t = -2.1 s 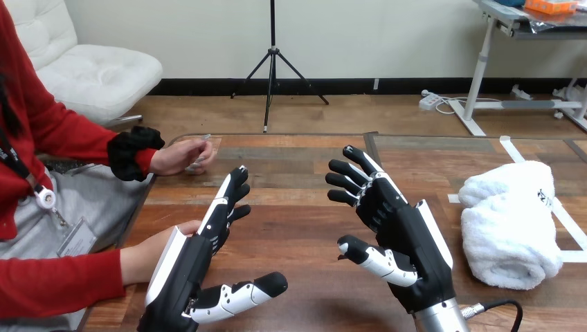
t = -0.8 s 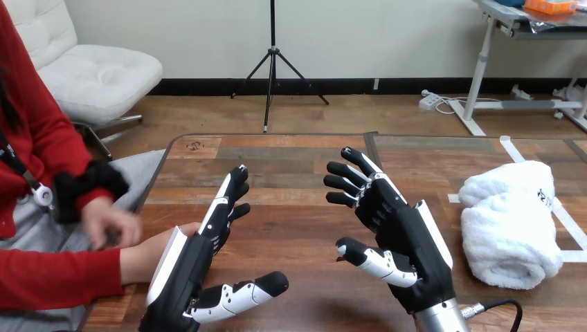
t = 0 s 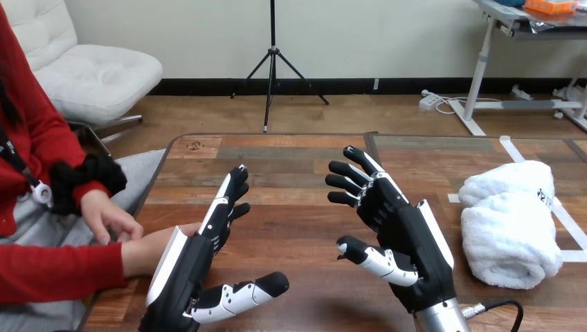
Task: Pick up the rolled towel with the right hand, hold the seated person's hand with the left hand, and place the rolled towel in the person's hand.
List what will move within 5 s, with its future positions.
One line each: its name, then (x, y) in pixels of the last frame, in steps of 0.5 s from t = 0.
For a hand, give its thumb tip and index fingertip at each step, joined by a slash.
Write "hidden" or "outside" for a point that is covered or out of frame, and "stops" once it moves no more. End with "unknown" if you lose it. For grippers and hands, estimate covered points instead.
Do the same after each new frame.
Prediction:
right robot hand: (339, 243)/(346, 150) (339, 242)/(347, 149) (338, 241)/(349, 149) (339, 237)/(350, 144) (347, 228)/(357, 137) (360, 222)/(368, 134) (388, 201)/(405, 117) (428, 173)/(453, 94) (467, 143)/(504, 71) (496, 117)/(545, 56) (508, 107)/(572, 61)
human hand on the left: (105, 243)/(138, 237) (105, 238)/(138, 235) (94, 232)/(133, 229) (107, 214)/(132, 213) (126, 201)/(142, 200) (127, 203)/(145, 201) (110, 201)/(127, 204) (105, 205)/(122, 208) (105, 206)/(122, 209) (111, 205)/(128, 206) (114, 200)/(139, 199)
human hand on the right: (204, 225)/(212, 238) (204, 224)/(212, 236) (202, 211)/(213, 225) (205, 199)/(213, 211) (198, 202)/(202, 212) (172, 206)/(177, 218) (169, 208)/(165, 225) (141, 217)/(151, 216) (136, 216)/(146, 219) (141, 211)/(151, 215) (151, 204)/(156, 216)

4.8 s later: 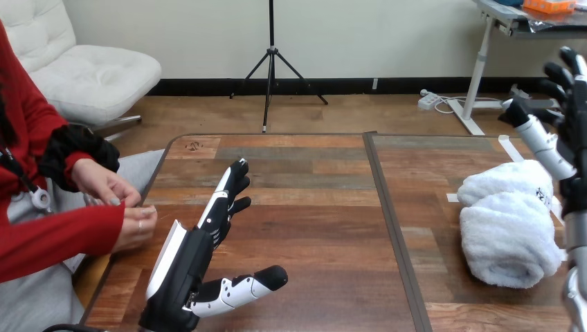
right robot hand: (505, 106)/(564, 52) (511, 109)/(583, 74) (510, 112)/(586, 96) (492, 134)/(562, 122) (473, 157)/(537, 148) (471, 159)/(526, 152) (469, 166)/(516, 164) (467, 168)/(515, 164) (465, 169)/(514, 164) (463, 170)/(516, 160) (464, 168)/(525, 153)
human hand on the left: (117, 203)/(134, 203) (109, 195)/(146, 194) (166, 168)/(175, 176) (195, 158)/(200, 170) (224, 149)/(225, 164) (230, 162)/(228, 174) (228, 162)/(227, 174) (228, 163)/(226, 175) (227, 163)/(225, 175) (226, 164)/(225, 175) (204, 154)/(204, 167)
human hand on the right: (150, 208)/(155, 214) (154, 197)/(157, 218) (184, 199)/(187, 216) (195, 206)/(197, 222) (206, 214)/(206, 227) (206, 215)/(206, 228) (202, 216)/(204, 230) stops

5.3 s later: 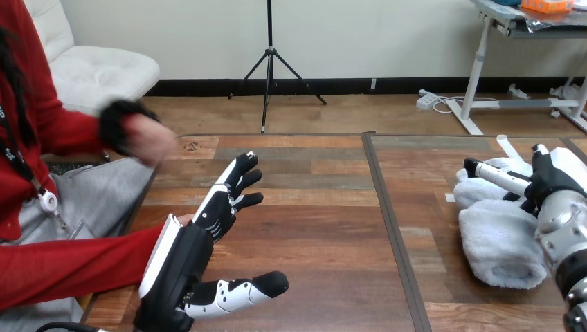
rolled white towel: (503, 224) (502, 223) (501, 222) (500, 222) (499, 221) (499, 221) (499, 221) (495, 220) (483, 218) (464, 217) (439, 215)
right robot hand: (466, 164)/(535, 148) (473, 161)/(550, 148) (478, 161)/(559, 149) (477, 161)/(559, 149) (478, 160)/(559, 149) (478, 160)/(558, 149) (476, 160)/(553, 149) (465, 166)/(520, 158) (448, 175)/(489, 165) (427, 184)/(460, 165) (402, 191)/(427, 163)
human hand on the left: (172, 138)/(172, 154) (5, 73)/(0, 81) (3, 90)/(0, 106) (2, 86)/(0, 99) (2, 83)/(0, 97) (0, 77)/(0, 94) (0, 72)/(0, 88) (0, 62)/(0, 77) (0, 57)/(0, 74) (0, 61)/(0, 77) (0, 64)/(0, 79)

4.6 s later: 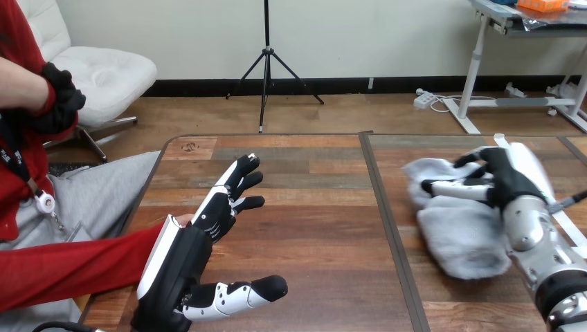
rolled white towel: (460, 216) (434, 215) (420, 211) (418, 210) (419, 210) (421, 210) (418, 210) (417, 210) (416, 209) stops
right robot hand: (423, 185)/(455, 164) (397, 193)/(420, 163) (383, 198)/(401, 170) (382, 206)/(396, 177) (382, 212)/(396, 178) (376, 203)/(398, 158) (365, 200)/(402, 137) (366, 203)/(404, 133) (367, 201)/(405, 133) (368, 199)/(406, 132) (373, 187)/(413, 119)
human hand on the left: (0, 62)/(0, 78) (0, 64)/(0, 80) (0, 64)/(0, 78) (2, 71)/(0, 86) (180, 126)/(184, 140) (227, 137)/(230, 149) (231, 159)/(229, 171) stops

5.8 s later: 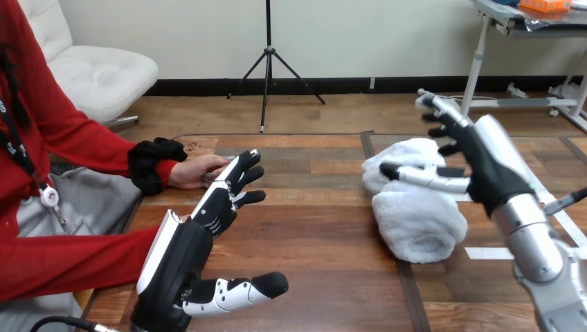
right robot hand: (382, 168)/(423, 98) (395, 149)/(444, 83) (411, 146)/(464, 90) (420, 157)/(472, 119) (419, 170)/(467, 151) (416, 187)/(465, 188) (410, 191)/(459, 192) (397, 190)/(448, 183) (392, 189)/(443, 182) (386, 187)/(438, 180) (384, 185)/(435, 176)

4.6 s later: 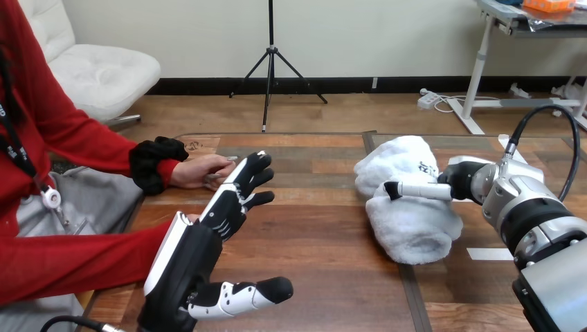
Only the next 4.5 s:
rolled white towel: (408, 200) (408, 200) (407, 200) (407, 201) (405, 204) (405, 206) (402, 206) stops
right robot hand: (385, 187)/(437, 180) (383, 185)/(434, 174) (382, 183)/(432, 169) (384, 182)/(430, 164) (391, 184)/(429, 160) (394, 189)/(425, 159) (390, 184)/(418, 159) (388, 182)/(416, 158) stops

